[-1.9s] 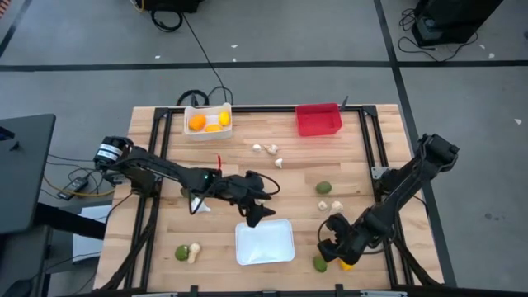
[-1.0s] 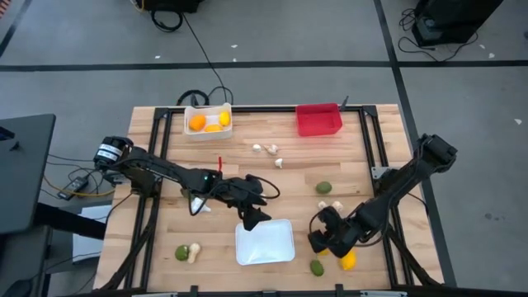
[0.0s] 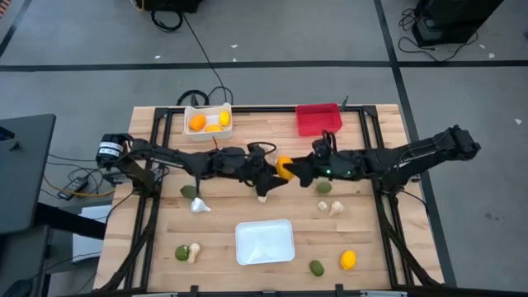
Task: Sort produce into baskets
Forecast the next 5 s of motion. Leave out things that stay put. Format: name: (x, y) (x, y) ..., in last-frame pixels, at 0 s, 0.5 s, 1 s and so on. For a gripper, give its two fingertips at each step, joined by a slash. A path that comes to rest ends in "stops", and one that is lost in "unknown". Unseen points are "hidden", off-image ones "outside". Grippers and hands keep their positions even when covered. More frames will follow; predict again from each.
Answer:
orange: (285, 167) (284, 161) (282, 155) (260, 143) (232, 130) (210, 119) (210, 118) hidden hidden (210, 116) (210, 116)
robot's left gripper: (284, 171)/(288, 180) (286, 160)/(290, 169) (285, 153)/(288, 159) (255, 126)/(262, 130) (222, 109)/(233, 111) (209, 112)/(221, 115) (205, 114)/(221, 118) (234, 115)/(244, 125) (244, 153)/(250, 166) (242, 180)/(246, 193) (247, 196)/(250, 209)
robot's right gripper: (284, 166)/(289, 162) (282, 163)/(287, 159) (284, 152)/(291, 148) (286, 143)/(294, 139) (288, 145)/(297, 140) (288, 141)/(297, 135) (287, 145)/(296, 138) (289, 162)/(296, 156) (289, 191)/(294, 186) (306, 218)/(314, 213) (333, 254)/(344, 248)

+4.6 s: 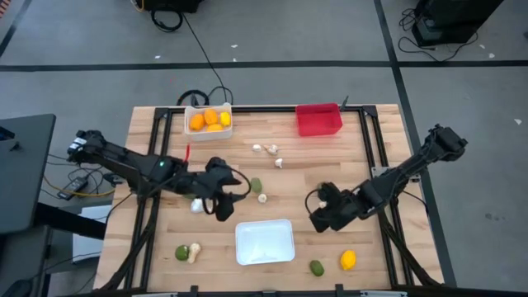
yellow lemon: (348, 260) hidden hidden hidden hidden (330, 254) (310, 225) (303, 201) (295, 177) (288, 157) (283, 153)
robot's left gripper: (241, 184)/(245, 197) (249, 198)/(253, 211) (262, 201)/(266, 214) (263, 200)/(266, 213) (263, 200)/(266, 213) (263, 198)/(266, 211) (268, 186)/(273, 198) (277, 165)/(283, 179) (283, 149)/(287, 166) (284, 144)/(287, 170) (284, 138)/(288, 165)
robot's right gripper: (314, 217)/(323, 210) (336, 259)/(348, 255) (343, 263)/(357, 261) (337, 262)/(351, 260) (339, 260)/(351, 258) (324, 255)/(333, 253) (304, 217)/(311, 215) (301, 185)/(306, 181) (293, 166)/(297, 160) (288, 154)/(291, 147) (286, 149)/(289, 144)

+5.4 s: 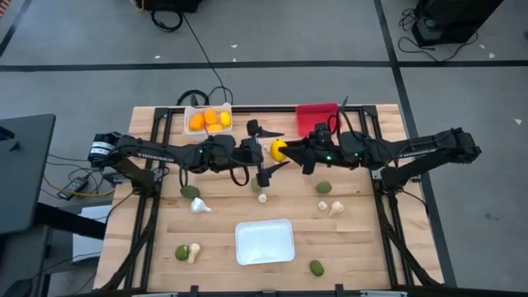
yellow lemon: (279, 150) (258, 131) (237, 112) (225, 115) (224, 121) hidden hidden hidden hidden hidden hidden
robot's left gripper: (284, 134)/(290, 160) (279, 127)/(286, 145) (233, 100)/(245, 109) (216, 110)/(229, 112) (220, 116)/(236, 118) (245, 103)/(257, 112) (252, 127)/(262, 139) (253, 133)/(263, 146) stops
robot's right gripper: (279, 148)/(281, 144) (281, 138)/(284, 134) (292, 129)/(300, 126) (296, 138)/(304, 135) (303, 137)/(311, 133) (311, 175)/(318, 168) (321, 187)/(325, 175) (320, 196)/(325, 183) (320, 195)/(324, 186) (317, 194)/(319, 191) (332, 198)/(334, 185)

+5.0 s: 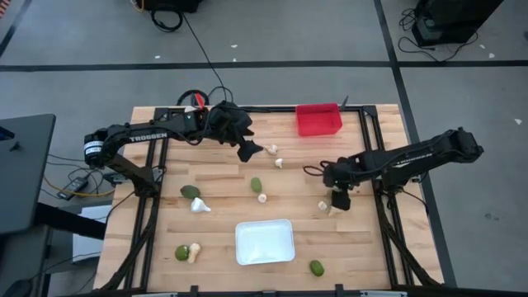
green avocado: hidden hidden (313, 185) (303, 173) (297, 154) (300, 131) (302, 114) hidden hidden (303, 117) (303, 117)
robot's left gripper: (254, 135)/(263, 149) (251, 135)/(260, 150) (250, 133)/(260, 147) (250, 132)/(261, 146) (249, 129)/(261, 142) (251, 123)/(263, 135) (248, 113)/(261, 123) (243, 115)/(256, 126) (242, 111)/(257, 122) (234, 121)/(249, 130) (210, 157)/(224, 171)
robot's right gripper: (332, 198)/(334, 185) (333, 200)/(336, 184) (327, 192)/(332, 186) (296, 174)/(300, 169) (294, 158)/(299, 154) (296, 132)/(302, 129) (297, 118)/(302, 117) (307, 109)/(314, 108) (307, 112)/(316, 110) (301, 111)/(311, 109) (290, 119)/(297, 118)

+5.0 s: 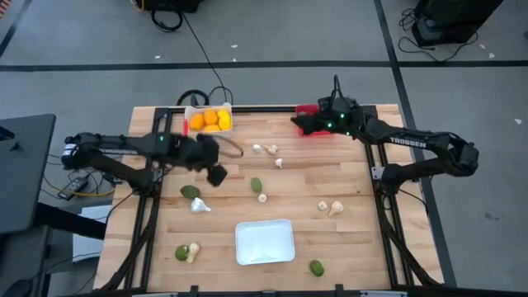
green avocado: (190, 191) hidden hidden hidden hidden hidden hidden hidden (238, 168) stops
robot's left gripper: (210, 157)/(224, 171) (202, 187)/(215, 202) (221, 203)/(230, 218) (211, 199)/(221, 215) (188, 186)/(201, 202) (187, 178)/(189, 198) (190, 184)/(191, 197) (201, 178)/(204, 188) (234, 164)/(234, 175) (236, 164)/(235, 175) (237, 162)/(237, 172)
robot's right gripper: (290, 119)/(297, 118) (285, 158)/(292, 154) (298, 179)/(308, 177) (291, 182)/(299, 176) (291, 171)/(300, 167) (291, 163)/(300, 160) (291, 162)/(300, 159) (277, 156)/(284, 155) (248, 170)/(251, 170) (239, 165)/(246, 164) (239, 165)/(246, 165)

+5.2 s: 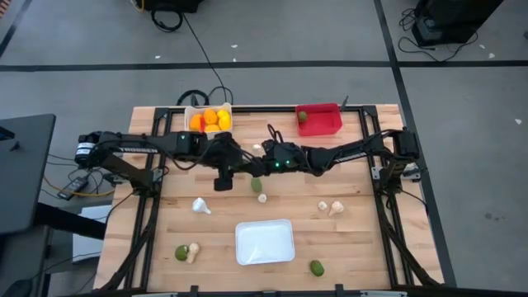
green avocado: (242, 167) (243, 167) (245, 167) hidden hidden hidden (326, 122) hidden hidden hidden hidden
green avocado: (257, 185) (257, 185) (257, 185) (257, 185) (257, 185) (257, 185) (257, 185) (258, 184) (263, 179) (267, 181) (272, 183)
robot's left gripper: (238, 160)/(239, 171) (241, 161)/(242, 173) (227, 147)/(232, 164) (216, 152)/(222, 166) (223, 160)/(231, 171) (230, 159)/(238, 168) (250, 158)/(254, 169) (256, 178)/(256, 190) (260, 179)/(260, 191) (263, 178)/(268, 189) (274, 173)/(271, 191)
robot's right gripper: (239, 168)/(246, 167) (240, 167)/(245, 166) (242, 168)/(248, 167) (266, 153)/(273, 151) (303, 130)/(313, 129) (315, 115)/(326, 112) (309, 114)/(324, 110) (302, 123)/(316, 118) (298, 134)/(313, 128) (299, 139)/(313, 133) (299, 148)/(313, 141)

